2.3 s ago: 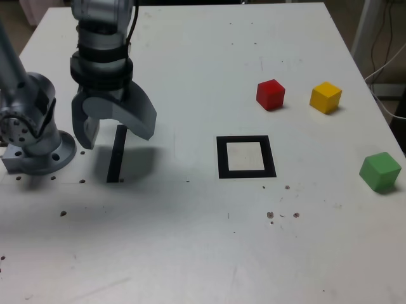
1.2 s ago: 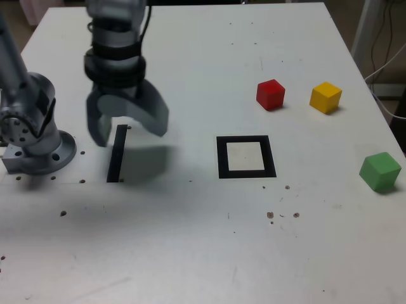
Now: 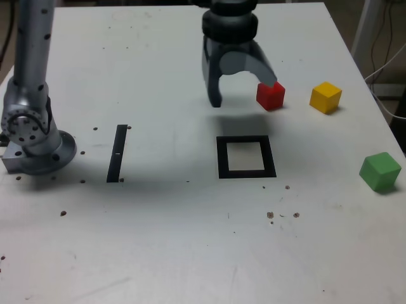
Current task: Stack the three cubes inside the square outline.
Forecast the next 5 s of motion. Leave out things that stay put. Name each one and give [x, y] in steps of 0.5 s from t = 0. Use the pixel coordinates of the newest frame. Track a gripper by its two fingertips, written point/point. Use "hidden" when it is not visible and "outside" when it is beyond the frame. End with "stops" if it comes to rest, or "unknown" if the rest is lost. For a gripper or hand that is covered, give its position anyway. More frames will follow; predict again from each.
red cube: [270, 95] [270, 95] [270, 95] [266, 94] [259, 96] [252, 92] [245, 115] [242, 139] [242, 145] [242, 152] [242, 153]
gripper: [268, 100]/[217, 101] [291, 92]/[245, 96] [289, 99]/[250, 101] [260, 104]/[247, 105] [259, 103]/[247, 104] [254, 100]/[241, 100] [244, 118]/[229, 116] [246, 147]/[230, 144] [248, 157]/[231, 154] [279, 165]/[226, 155] [270, 140]/[218, 133]

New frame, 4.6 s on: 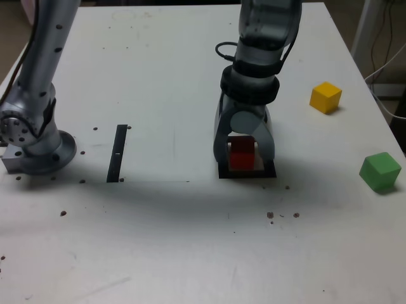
yellow cube: [325, 98] [325, 98] [325, 98] [325, 98] [325, 98] [325, 98] [325, 98] [324, 98] [321, 92] [312, 81] [303, 66]
gripper: [277, 165]/[224, 155] [269, 132]/[216, 125] [306, 106]/[251, 101] [335, 98]/[282, 92] [354, 90]/[301, 85] [358, 100]/[309, 96] [342, 103]/[315, 100] [334, 102]/[316, 100] [335, 95]/[317, 94] [322, 81]/[303, 80] [294, 89]/[271, 88]

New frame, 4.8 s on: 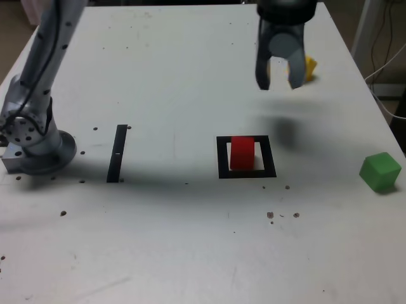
yellow cube: [302, 70] [305, 59] [306, 56] [306, 56] [306, 56] [306, 56] [305, 56] [305, 56] [301, 56] [300, 55] [300, 49]
gripper: [294, 86]/[275, 85] [319, 85]/[264, 84] [322, 68]/[270, 69] [326, 56]/[277, 51] [336, 53]/[289, 48] [334, 59]/[290, 55] [328, 66]/[295, 63] [312, 64]/[297, 62] [311, 64]/[297, 62] [312, 62]/[298, 60] [312, 57]/[297, 55]

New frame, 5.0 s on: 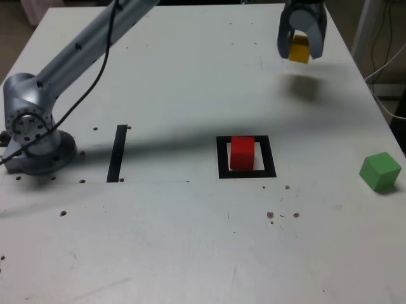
yellow cube: [300, 49] [282, 48] [265, 69] [250, 95] [238, 117] [240, 122] [240, 128] [242, 130] stops
gripper: [312, 57]/[297, 55] [293, 58]/[276, 55] [271, 75]/[253, 73] [253, 103]/[234, 102] [248, 129]/[229, 128] [251, 131]/[233, 130] [258, 139]/[233, 136] [285, 142]/[228, 136] [279, 121]/[220, 116] [308, 96]/[245, 88] [355, 126]/[291, 109]

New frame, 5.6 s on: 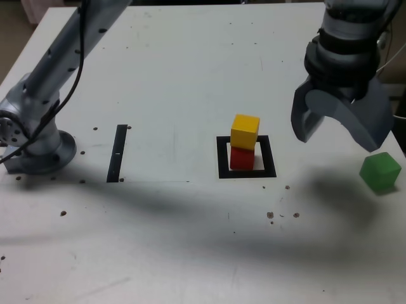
green cube: [380, 172] [380, 172] [380, 172] [380, 172] [380, 172] [379, 171] [369, 167] [338, 143] [300, 108] [264, 104] [250, 107]
gripper: [376, 162]/[314, 134] outside/[359, 142] outside/[360, 148] [399, 201]/[357, 161] [388, 200]/[366, 179] [381, 193]/[367, 180] [381, 192]/[367, 179] [347, 162]/[331, 150] [311, 123]/[289, 116] [277, 118]/[254, 116] [262, 121]/[240, 120]

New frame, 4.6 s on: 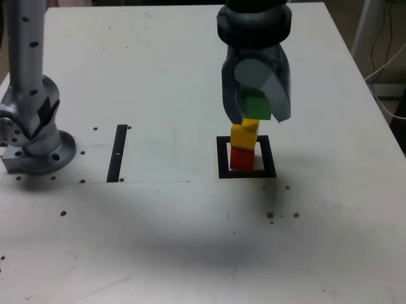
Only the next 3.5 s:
green cube: [257, 103] [249, 108] [246, 114] [250, 118] stops
gripper: [273, 119]/[250, 118] [260, 122]/[238, 120] [274, 130]/[237, 127] [297, 133]/[233, 128] [287, 119]/[223, 117] [242, 115]/[180, 115] [176, 143]/[118, 140] unknown

